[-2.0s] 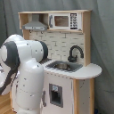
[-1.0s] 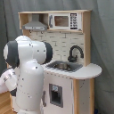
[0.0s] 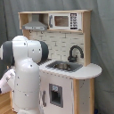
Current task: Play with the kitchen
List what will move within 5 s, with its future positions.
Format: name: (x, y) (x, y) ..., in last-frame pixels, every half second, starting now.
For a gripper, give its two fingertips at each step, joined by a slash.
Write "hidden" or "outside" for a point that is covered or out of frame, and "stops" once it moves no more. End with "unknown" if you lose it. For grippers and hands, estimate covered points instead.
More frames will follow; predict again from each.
robot gripper: (24, 73)/(36, 76) (25, 74)/(35, 76) (26, 74)/(33, 76) (27, 74)/(32, 76) (28, 74)/(32, 76) (28, 74)/(32, 76) (28, 74)/(32, 76) (29, 73)/(32, 77) (29, 73)/(32, 77) stops

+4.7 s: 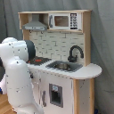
robot gripper: (30, 73)/(32, 77) (30, 73)/(32, 78) (30, 72)/(32, 78) (30, 71)/(32, 79) (30, 70)/(32, 81) (28, 69)/(31, 82) (24, 69)/(27, 81) (19, 68)/(23, 80) (16, 66)/(21, 77) (13, 63)/(19, 74) (12, 58)/(20, 67)

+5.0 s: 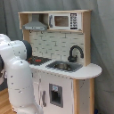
robot gripper: (12, 58)/(20, 67) (14, 50)/(23, 59) (17, 44)/(27, 51) (19, 38)/(30, 44) (22, 35)/(33, 39) (25, 33)/(36, 36) (28, 34)/(39, 34) (31, 35)/(42, 33) (36, 37)/(47, 34) (40, 40)/(51, 36) (45, 43)/(55, 40)

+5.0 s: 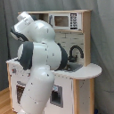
robot gripper: (45, 43)/(55, 40) (48, 48)/(59, 44) (50, 50)/(61, 46) (52, 53)/(63, 49) (53, 56)/(64, 53) (54, 59)/(65, 56) (54, 62)/(66, 59) (55, 64)/(66, 62) (57, 66)/(64, 64) (58, 66)/(62, 66) (58, 66)/(60, 66)

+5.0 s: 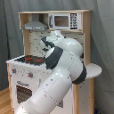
small steel pot: hidden hidden hidden hidden hidden (35, 50) (33, 50) (31, 50) (27, 50) (25, 51) (25, 51)
robot gripper: (58, 66)/(60, 66) (55, 65)/(57, 64) (52, 61)/(53, 61) (46, 56)/(48, 56) (39, 51)/(41, 51) (32, 52)/(34, 52) (28, 52)/(29, 52) (25, 52)/(26, 52) (22, 52)/(23, 52) (20, 53)/(21, 52) (20, 53)/(21, 53)

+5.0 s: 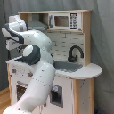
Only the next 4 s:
small steel pot: (25, 51) (28, 54) (27, 57) hidden hidden hidden hidden hidden hidden
robot gripper: (20, 53)/(21, 53) (23, 55)/(25, 55) (21, 58)/(23, 58) (18, 60)/(26, 58) (16, 57)/(26, 55) (15, 54)/(26, 50) (14, 50)/(25, 46) (15, 45)/(25, 41) (17, 40)/(26, 35)

